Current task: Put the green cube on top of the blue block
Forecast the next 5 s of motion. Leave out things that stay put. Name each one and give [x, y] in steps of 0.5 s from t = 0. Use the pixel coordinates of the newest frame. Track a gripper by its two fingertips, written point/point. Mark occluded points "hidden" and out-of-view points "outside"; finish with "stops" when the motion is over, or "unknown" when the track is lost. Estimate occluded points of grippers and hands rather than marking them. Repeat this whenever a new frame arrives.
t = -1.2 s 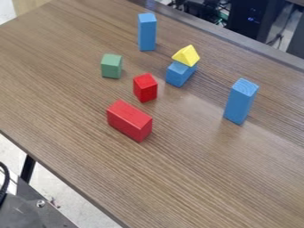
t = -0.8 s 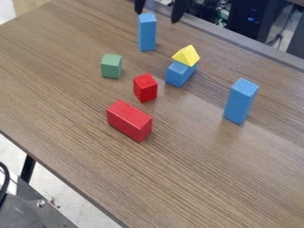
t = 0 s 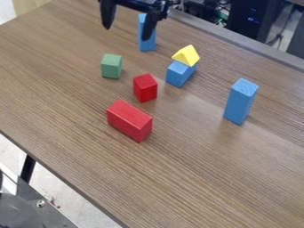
green cube: [112, 66] [112, 66] [112, 66] [112, 66] [112, 66] [111, 66] [110, 53] [109, 23] [114, 0] [123, 2] [128, 2]
black robot gripper: [107, 29]/[144, 40] [94, 40]/[126, 52] [88, 53]/[119, 68] [92, 59]/[123, 74] [92, 62]/[123, 76] [92, 66]/[121, 78] [96, 59]/[118, 66] [95, 28]/[118, 34] [99, 0]/[123, 7] [109, 2]/[131, 9] [114, 3]/[135, 11]

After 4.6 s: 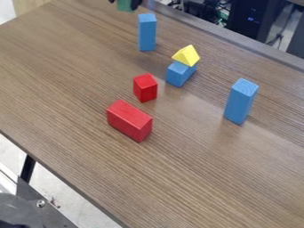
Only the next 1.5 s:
green cube: [125, 2] [129, 4] [136, 10] [145, 9]
black robot gripper: [112, 3]/[133, 10] [116, 5]/[136, 12] [122, 11]/[143, 20] [131, 11]/[151, 19]

